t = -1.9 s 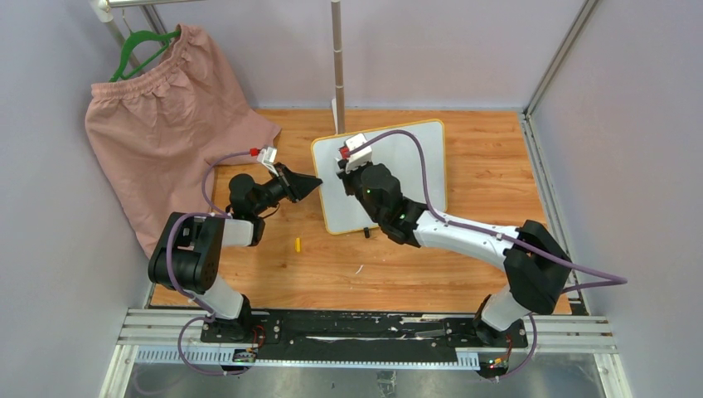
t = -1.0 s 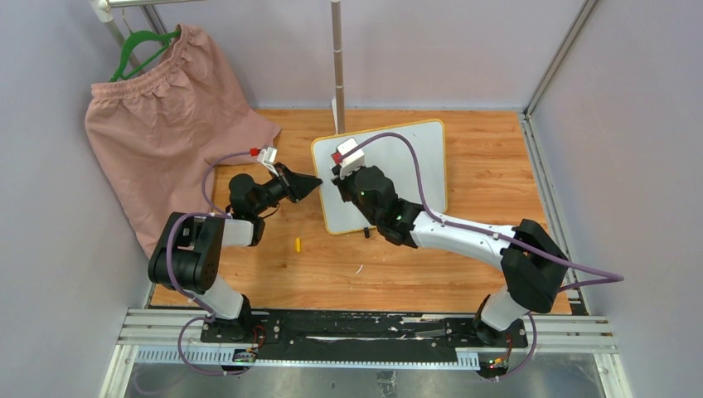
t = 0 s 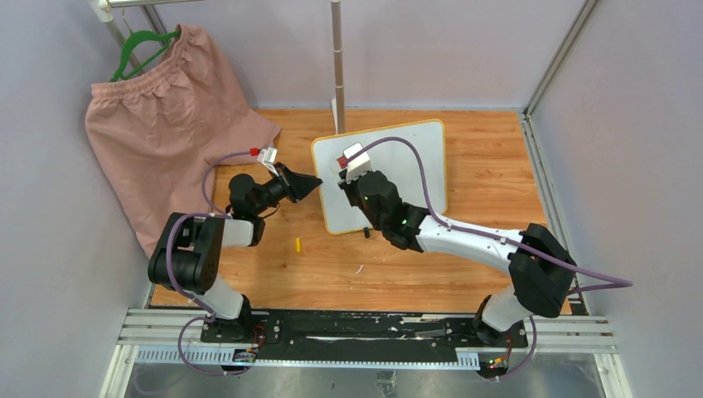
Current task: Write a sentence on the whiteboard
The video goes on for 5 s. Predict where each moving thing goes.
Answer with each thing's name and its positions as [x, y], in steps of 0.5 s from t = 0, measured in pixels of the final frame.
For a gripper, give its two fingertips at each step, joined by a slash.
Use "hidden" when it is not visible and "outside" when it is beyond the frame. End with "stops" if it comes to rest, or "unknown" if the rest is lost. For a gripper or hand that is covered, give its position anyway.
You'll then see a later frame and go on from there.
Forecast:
white marker pen: [344, 178] [346, 176] [343, 172] [342, 170] [346, 168] [350, 172] [355, 171] stops
robot's right gripper: [346, 175]/[348, 174] [345, 170]/[348, 169] [340, 170]/[343, 169] [342, 170]/[344, 169] [346, 168]/[349, 167] [350, 172]/[353, 171] [354, 175]/[356, 173] [360, 165]/[362, 164] [357, 167]/[359, 166] stops

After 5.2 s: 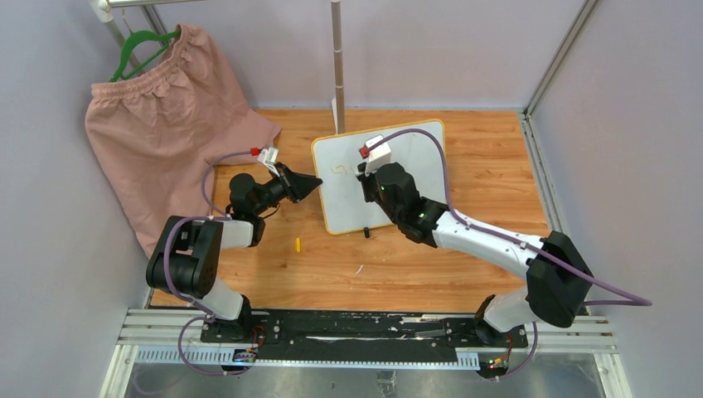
white marker pen: [361, 170] [364, 169] [361, 166] [358, 164] [377, 160] stops
robot's right gripper: [361, 173]/[364, 172] [364, 171]/[366, 170] [362, 165]/[365, 164] [357, 167]/[360, 165] [375, 159]/[378, 158] [372, 165]/[374, 164] stops

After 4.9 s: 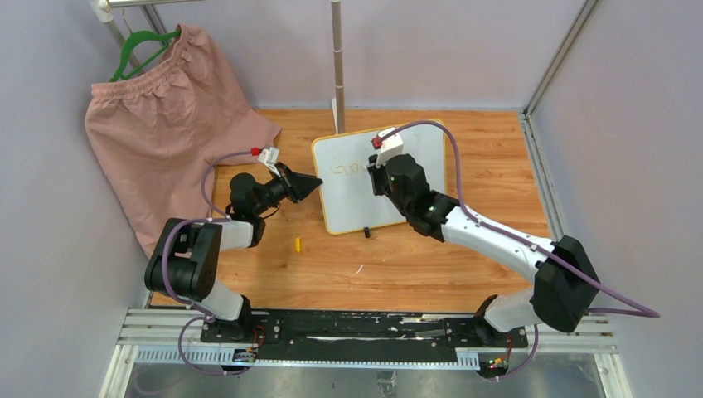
white marker pen: [373, 165] [375, 161] [371, 157] [370, 159] [379, 156] [390, 142] [388, 142] [388, 145] [390, 153] stops
robot's right gripper: [371, 168]/[373, 167] [372, 164]/[375, 163] [369, 162]/[372, 161] [365, 165]/[368, 164] [374, 157]/[377, 156] [384, 145]/[387, 144] [383, 146]/[386, 145] [383, 149]/[386, 148] [386, 161]/[389, 160] [387, 164]/[390, 164] [385, 158]/[387, 157]

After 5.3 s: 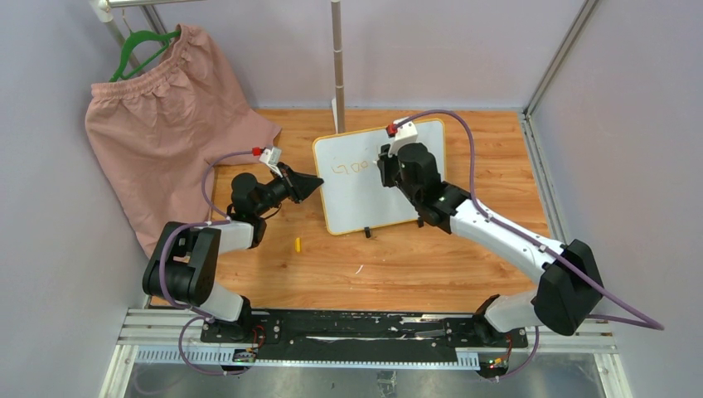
white marker pen: [384, 156] [387, 159] [389, 161] [392, 157] [403, 158] stops
robot's right gripper: [379, 161]/[382, 161] [378, 168]/[381, 167] [384, 168]/[387, 168] [388, 164]/[391, 164] [394, 162]/[397, 161] [411, 166]/[414, 165] [400, 157]/[402, 156] [397, 156]/[400, 155] [398, 154]/[401, 153] [400, 152]/[403, 151] [402, 157]/[404, 157]

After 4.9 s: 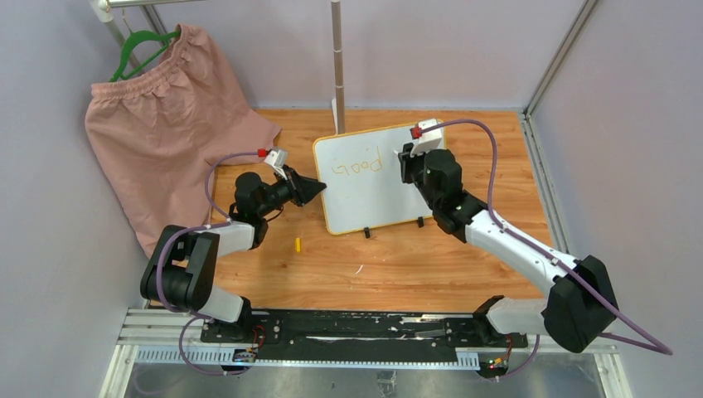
white marker pen: [403, 155] [408, 166] [411, 167] [403, 166] [400, 162] [404, 160] [408, 158] [411, 154] stops
robot's right gripper: [400, 154]/[403, 153] [403, 165]/[406, 165] [409, 167]/[412, 167] [395, 163]/[398, 162] [395, 160]/[398, 159] [398, 160]/[401, 159] [406, 157]/[409, 157] [409, 154]/[412, 153] [407, 146]/[410, 146] [409, 146]/[411, 145] [410, 153]/[413, 153]

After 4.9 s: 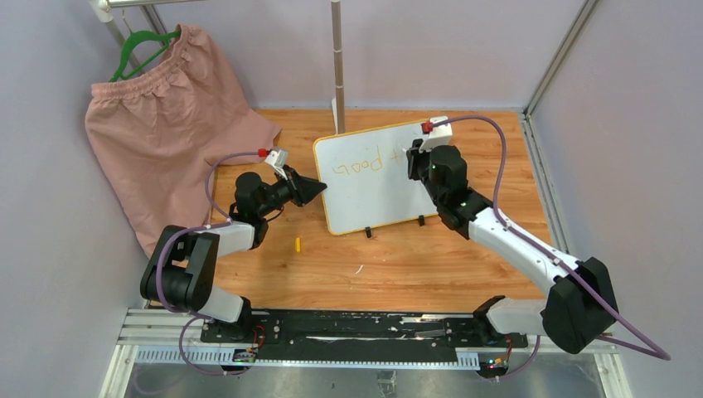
white marker pen: [412, 152] [414, 161] [415, 164] [414, 161] [416, 161] [419, 160] [421, 164] [423, 159] [423, 154] [423, 155] [424, 162]
robot's right gripper: [409, 151]/[412, 150] [411, 162]/[414, 161] [412, 165]/[414, 164] [410, 159]/[413, 159] [415, 154]/[417, 154] [416, 157]/[419, 156] [418, 163]/[421, 162] [421, 156]/[424, 156] [421, 153]/[424, 153] [421, 154]/[424, 154] [422, 162]/[425, 162]

